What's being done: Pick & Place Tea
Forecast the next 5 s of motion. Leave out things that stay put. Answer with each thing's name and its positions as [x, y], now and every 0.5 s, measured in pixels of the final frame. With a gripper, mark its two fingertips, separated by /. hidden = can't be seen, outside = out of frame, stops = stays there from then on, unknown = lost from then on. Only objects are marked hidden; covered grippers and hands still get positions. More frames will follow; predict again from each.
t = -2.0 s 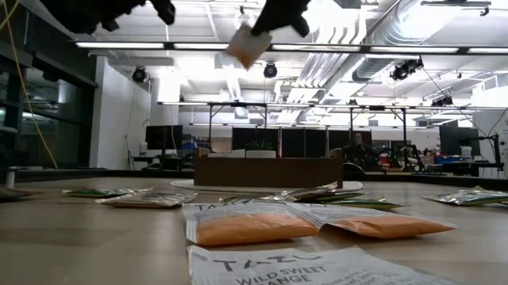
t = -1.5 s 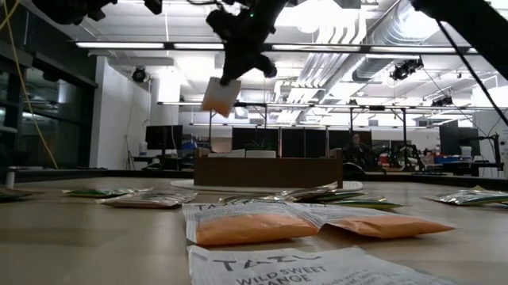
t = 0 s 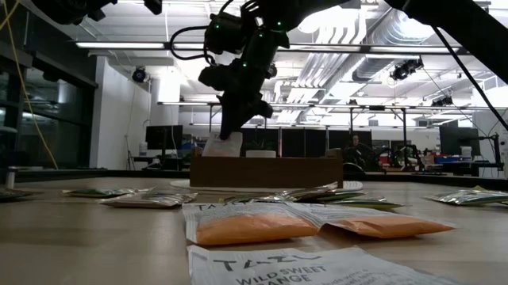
robot's left gripper: outside outside outside outside outside outside [152, 21]/outside [146, 67]/[127, 17] [156, 84]/[132, 30] [138, 113]/[96, 56] [164, 134]/[150, 79]
robot's right gripper: [221, 137]/[221, 137] [216, 135]/[221, 137] [228, 92]/[236, 99] [283, 30]/[286, 40] [319, 0]/[319, 11] outside [355, 3]/[350, 26] [386, 30]/[377, 53] [376, 11]/[366, 42] [312, 31]/[306, 67] [282, 65]/[282, 67]

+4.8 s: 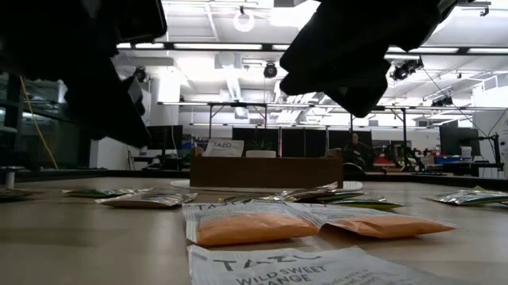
orange and white Tazo tea packet: [248, 222] [248, 222] [248, 222] [248, 222] [248, 222] [243, 220] [235, 218] [231, 218] [225, 217] [225, 213] [223, 210]
robot's left gripper: [147, 141]/[121, 88] [172, 135]/[171, 82] [172, 145]/[166, 108] [168, 183]/[163, 153] [159, 189]/[149, 155] [163, 186]/[157, 154] [153, 193]/[164, 148] [148, 196]/[173, 146] [189, 213]/[228, 155] [189, 210]/[217, 170] [191, 195]/[192, 194]
robot's right gripper: [282, 58]/[280, 78] [280, 82]/[280, 82] [277, 125]/[277, 125] [262, 152]/[262, 152] [281, 171]/[281, 171] [276, 252]/[276, 252] [280, 269]/[280, 269] [274, 265]/[274, 265] [266, 260]/[266, 260] stops

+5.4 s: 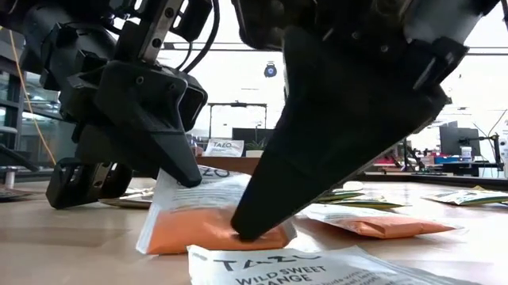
orange and white Tazo tea packet: [217, 211] [225, 190] [206, 127] [205, 95] [222, 103] [221, 115] [219, 129] [219, 147] [220, 153] stops
robot's left gripper: [192, 194]/[192, 194] [192, 191]/[192, 191] [195, 79]/[195, 79] [195, 71]/[195, 71] [213, 94]/[213, 94] [213, 104]/[213, 104] [212, 113]/[212, 113] [214, 135]/[214, 135] [213, 143]/[213, 143] stops
robot's right gripper: [245, 240]/[245, 240] [305, 135]/[305, 135] outside outside outside outside stops

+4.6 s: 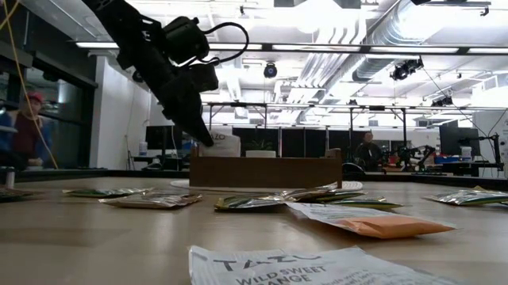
robot's left gripper: [213, 144]/[213, 143] [218, 139]/[218, 135] [226, 95]/[229, 90] [211, 64]/[214, 49] [220, 57]/[226, 25] [234, 107]/[246, 64] [249, 143]/[266, 98] [249, 153]/[270, 108] [274, 199]/[312, 151] [292, 205]/[334, 155] [306, 203]/[330, 176]
robot's right gripper: outside outside outside outside [353, 20]/[353, 20] [375, 111]/[375, 111] [403, 172]/[403, 172] [418, 233]/[418, 233] [413, 232]/[413, 232] [407, 229]/[407, 229] [407, 228]/[407, 228]

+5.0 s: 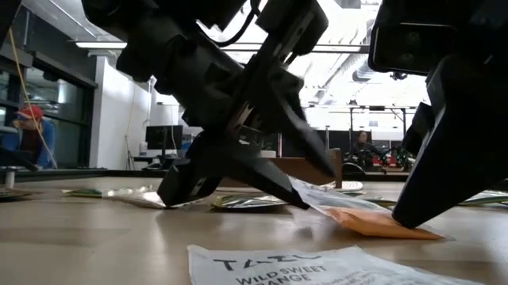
orange and white Tazo tea packet: [362, 211] [373, 211] [324, 155] [276, 100] [253, 100] [238, 114] [225, 128] [224, 139] [221, 144] [219, 151] [219, 151]
robot's left gripper: [306, 203]/[330, 176] [317, 190]/[317, 190] [318, 170]/[318, 170] [269, 79]/[269, 79] [229, 84]/[229, 84] [222, 106]/[222, 106] [216, 122]/[216, 122] [217, 132]/[217, 132] [213, 140]/[213, 140] [210, 148]/[210, 148] [209, 149]/[213, 148]
robot's right gripper: [407, 228]/[407, 228] [433, 233]/[433, 233] [442, 89]/[442, 89] outside outside outside outside outside outside outside outside

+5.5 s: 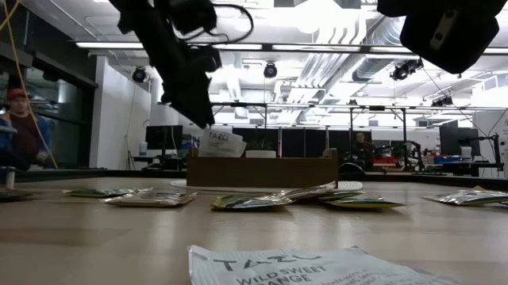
orange and white Tazo tea packet: [310, 279] [310, 279] [310, 279] [310, 279] [310, 279] [304, 276] [267, 267] [238, 260] [227, 254] [221, 250] [216, 245]
robot's left gripper: [207, 127]/[214, 123] [199, 103]/[205, 93] [178, 71]/[186, 49] [175, 102]/[187, 62] [177, 132]/[194, 87] [174, 133]/[192, 86] [145, 158]/[177, 98] [139, 234]/[189, 172] [171, 224]/[224, 162] [167, 237]/[218, 180] [184, 219]/[186, 217]

